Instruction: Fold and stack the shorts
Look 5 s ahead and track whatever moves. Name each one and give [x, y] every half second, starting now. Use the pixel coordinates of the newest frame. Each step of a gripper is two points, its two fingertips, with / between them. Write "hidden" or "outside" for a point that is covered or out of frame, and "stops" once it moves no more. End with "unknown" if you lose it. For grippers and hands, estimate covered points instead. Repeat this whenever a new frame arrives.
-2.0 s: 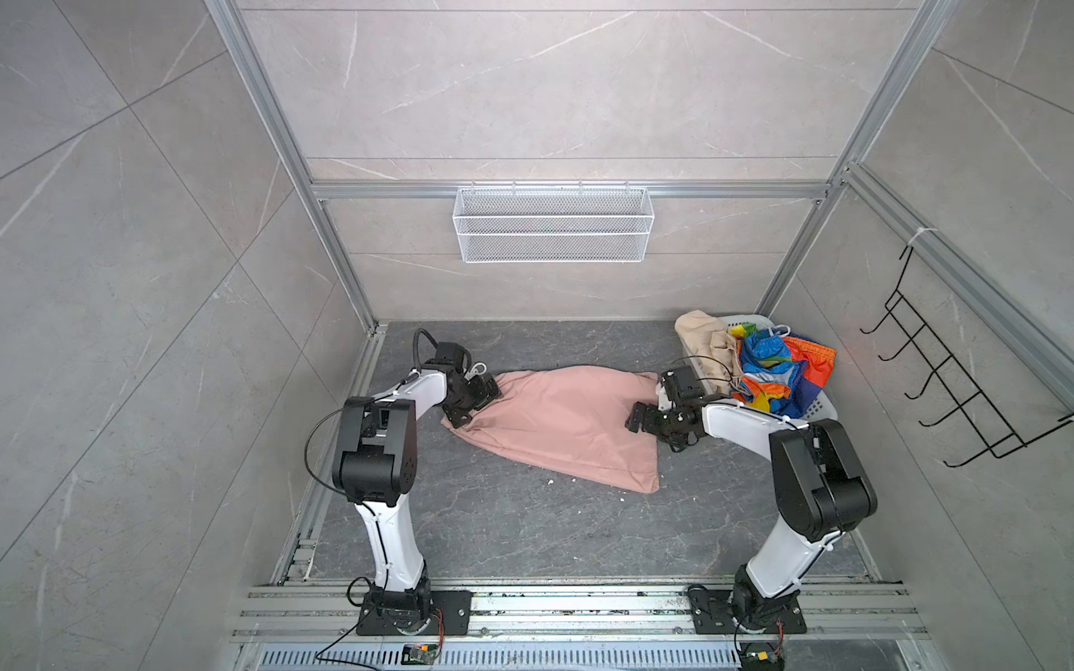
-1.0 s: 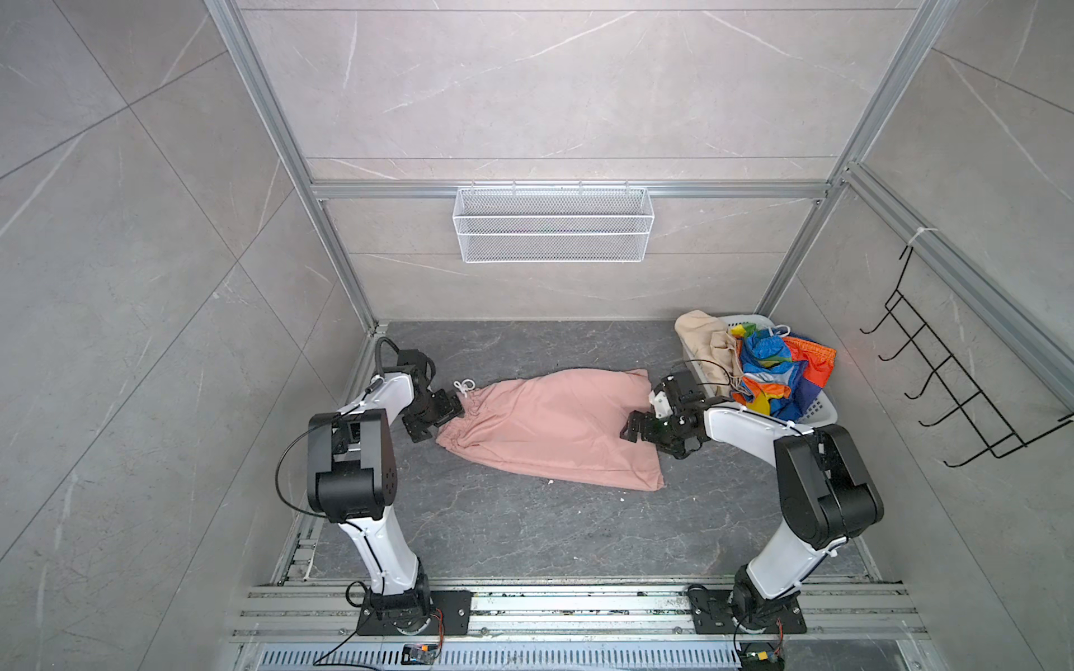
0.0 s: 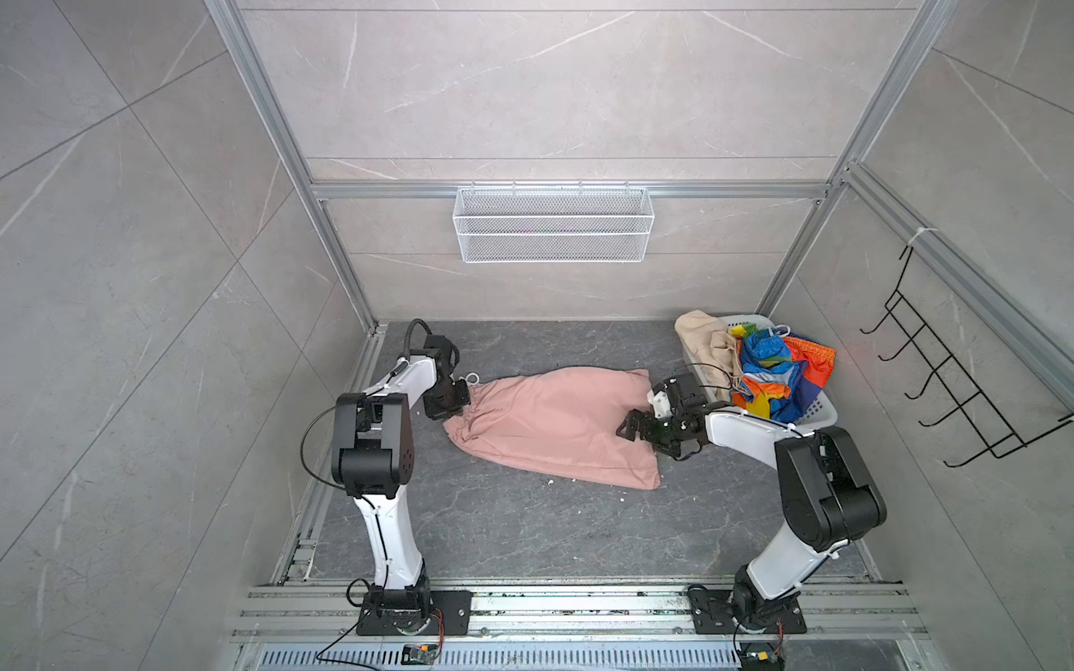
pink shorts: [564, 426] [547, 418] [564, 419] [572, 429] [578, 434] [578, 433] [578, 431] [578, 431] [579, 431] [598, 432] [603, 437]
robot's left gripper: [457, 415]/[459, 414] [452, 373]/[454, 373] [515, 352]/[518, 353] [570, 388]/[575, 388] [598, 407]/[615, 405] [543, 362]/[576, 348] [531, 427]/[558, 406] [535, 433]/[561, 413] [531, 433]/[559, 415] [527, 412]/[558, 396] [537, 431]/[569, 415]
robot's right gripper: [617, 434]/[649, 446] [617, 436]/[650, 448] [602, 437]/[637, 448] [594, 433]/[627, 445] [601, 441]/[636, 453] [617, 432]/[654, 444] [586, 430]/[621, 443] [583, 430]/[616, 443] [594, 430]/[598, 431] [604, 404]/[608, 406] [607, 443]/[611, 444]

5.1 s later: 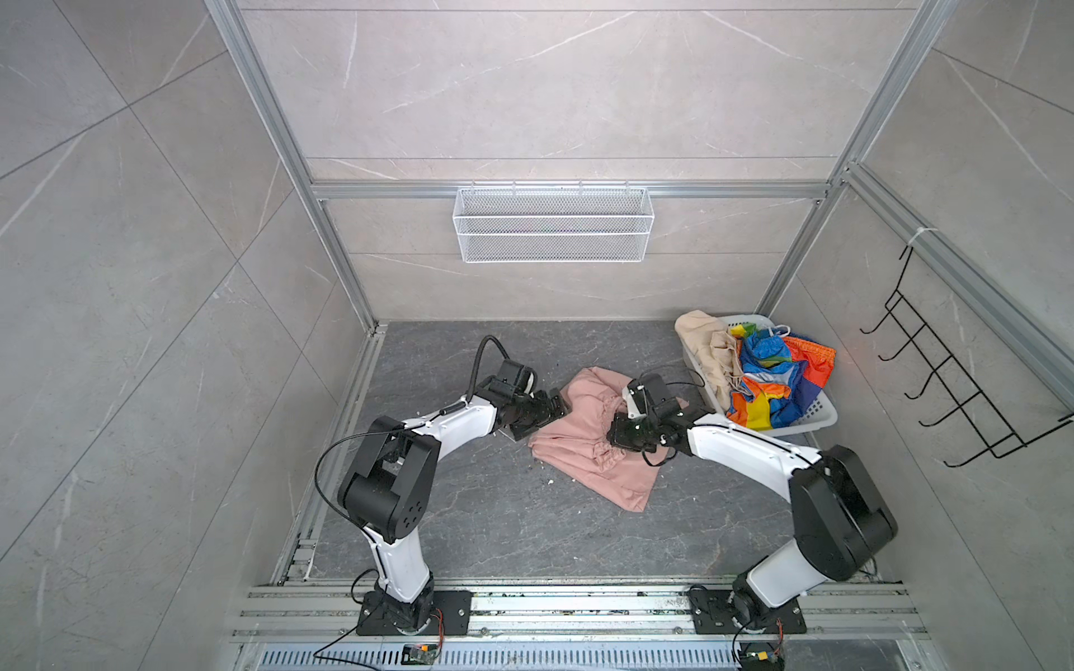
pink shorts: [602, 438] [615, 443] [628, 448] [632, 449] [637, 450] [630, 450] [624, 450] [624, 450] [624, 449] [574, 424] [484, 382]
robot's left gripper: [540, 427]/[571, 410] [557, 425]/[587, 408] [570, 421]/[601, 405] [591, 455]/[622, 440] [593, 455]/[623, 442] [569, 437]/[603, 428] [553, 414]/[583, 402] [564, 427]/[592, 419] [583, 432]/[587, 431] [541, 417]/[542, 417] [444, 359]/[445, 359]
robot's right gripper: [608, 437]/[612, 438] [640, 453]/[644, 455] [649, 459]/[665, 466] [629, 415]/[654, 429] [631, 425]/[659, 441] [642, 413]/[673, 432] [627, 441]/[657, 460] [635, 436]/[667, 454] [639, 438]/[671, 456] [639, 440]/[672, 457] [594, 428]/[630, 436]

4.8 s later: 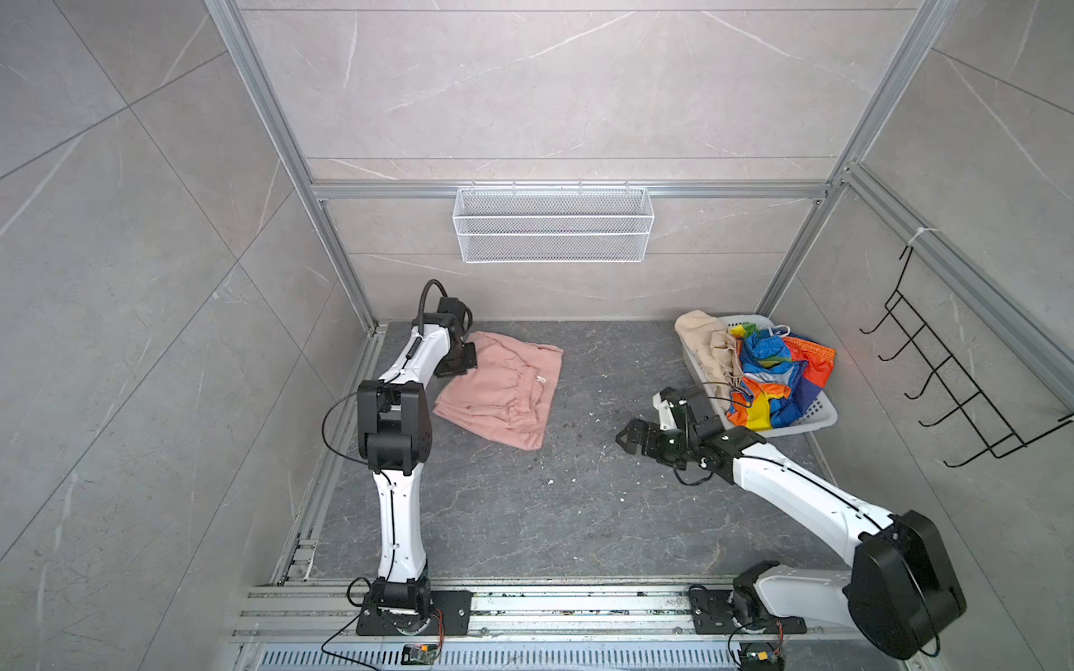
pink shorts: [502, 389] [458, 371] [451, 367] [438, 367] stops
beige drawstring shorts: [710, 352] [710, 352] [710, 352] [710, 352] [710, 352] [710, 352] [710, 352] [712, 332] [679, 340] [624, 400] [627, 404]
robot's left gripper: [464, 373]/[465, 373] [418, 367]/[419, 367] [405, 357]/[406, 357] [394, 367]/[396, 367] [374, 340]/[413, 344] [548, 325]/[584, 348] [595, 367]/[628, 393] [585, 365]/[622, 384] [541, 372]/[579, 370] [504, 391]/[534, 371] [574, 408]/[605, 395]
robot's right gripper: [617, 439]/[652, 451] [580, 418]/[615, 425] [568, 411]/[603, 416] [574, 405]/[609, 412] [664, 361]/[701, 379] [718, 363]/[750, 390] [721, 347]/[732, 356] [735, 300]/[737, 301] [671, 229]/[672, 230] [567, 386]/[601, 391] [671, 383]/[710, 398]

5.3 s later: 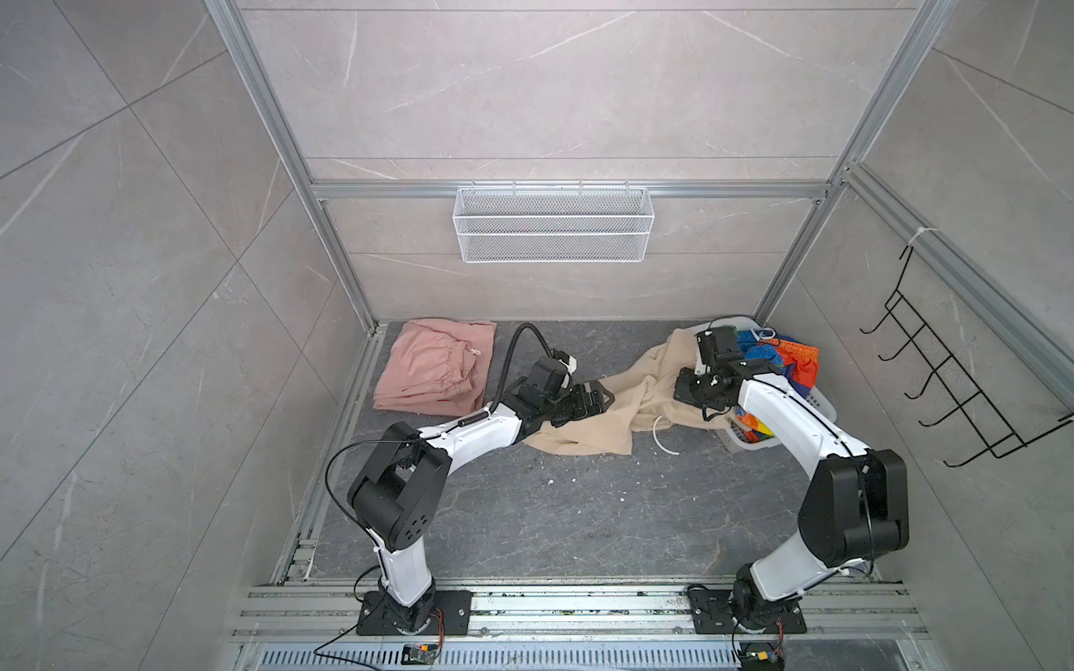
beige drawstring shorts: [631, 403] [661, 349] [567, 409] [562, 414] [563, 409] [610, 414] [629, 423] [625, 426] [624, 426] [619, 427] [599, 418]
robot's left gripper: [582, 410]/[613, 399] [566, 381]/[599, 372] [523, 380]/[554, 366] [527, 408]/[557, 392] [528, 454]/[557, 434] [551, 432]/[578, 411] [566, 371]/[596, 358] [562, 470]/[592, 449] [593, 476]/[620, 460] [590, 467]/[591, 467] [523, 397]/[525, 397]
robot's right gripper: [683, 394]/[685, 395] [670, 273]/[671, 274] [583, 326]/[591, 328] [590, 377]/[626, 381] [582, 426]/[587, 426] [658, 438]/[660, 439] [664, 481]/[690, 491] [630, 429]/[669, 441] [632, 422]/[670, 434] [635, 425]/[674, 436] [635, 475]/[662, 484]

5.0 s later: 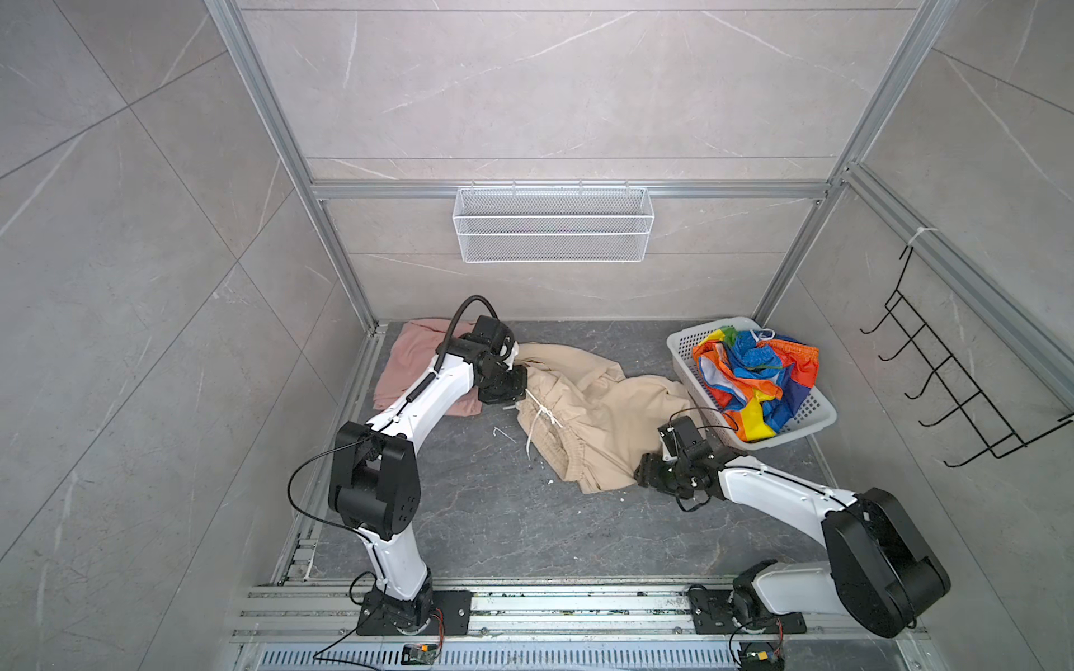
beige drawstring shorts: [599, 418] [601, 421] [598, 422] [606, 418] [601, 442] [599, 448] [601, 435] [607, 403] [613, 370] [591, 368] [549, 385]
robot's left gripper: [524, 398]/[525, 398] [522, 434]/[523, 434] [525, 434]/[526, 434] [523, 406]/[524, 406] [506, 397]/[507, 397] [510, 405]/[511, 406] [512, 405]/[513, 405] [511, 404]/[512, 404] [505, 330]/[506, 330] [494, 292]/[496, 292] [445, 235]/[447, 235]
robot's right gripper: [636, 475]/[662, 483] [592, 385]/[626, 396] [572, 389]/[589, 398] [658, 367]/[660, 368] [687, 461]/[702, 471] [581, 393]/[616, 401] [557, 403]/[576, 403] [582, 411]/[584, 411] [730, 310]/[732, 311] [742, 300]/[743, 301] [910, 209]/[911, 209]

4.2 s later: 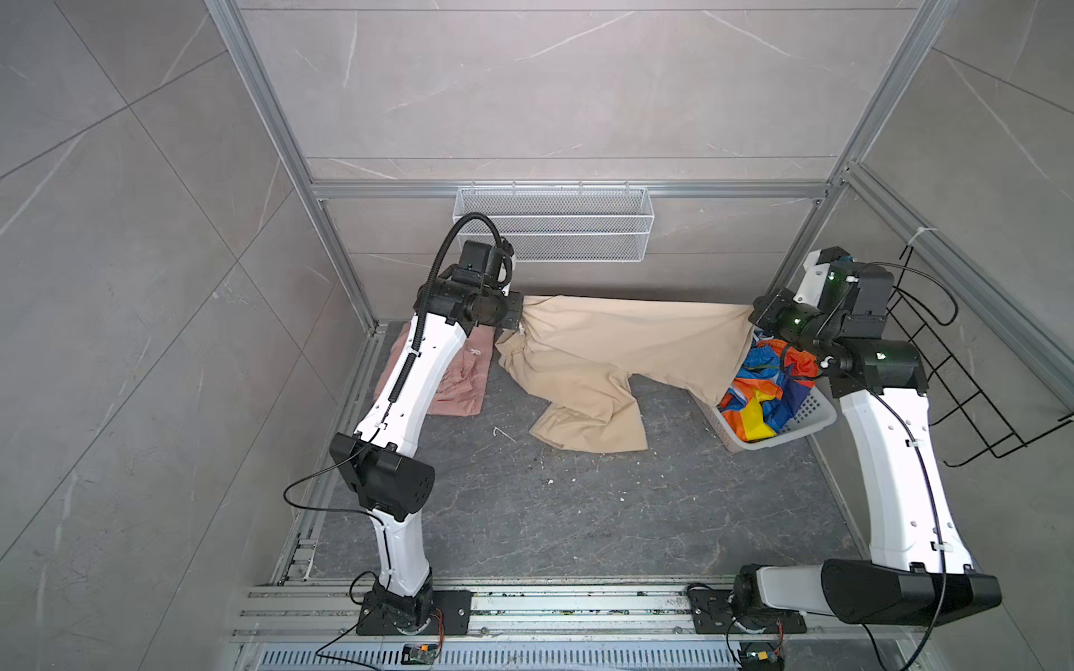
beige drawstring shorts: [616, 357] [574, 375] [532, 392] [491, 424] [475, 451] [485, 443] [535, 426] [606, 408] [606, 408] [606, 405] [606, 392]
robot's left gripper: [507, 310]/[508, 310] [481, 275]/[483, 275] [428, 211]/[430, 211] [460, 350]/[460, 350] [493, 338]/[494, 338] [508, 315]/[509, 315] [508, 319]/[508, 319] [508, 353]/[509, 353] stops
robot's right gripper: [757, 302]/[758, 303] [778, 263]/[779, 264] [891, 171]/[893, 172] [727, 312]/[728, 313] [615, 358]/[639, 366] [518, 457]/[550, 456] [551, 429]/[553, 429] [602, 380]/[634, 381] [643, 399]/[673, 407] [645, 405]/[657, 411] [664, 377]/[665, 378]

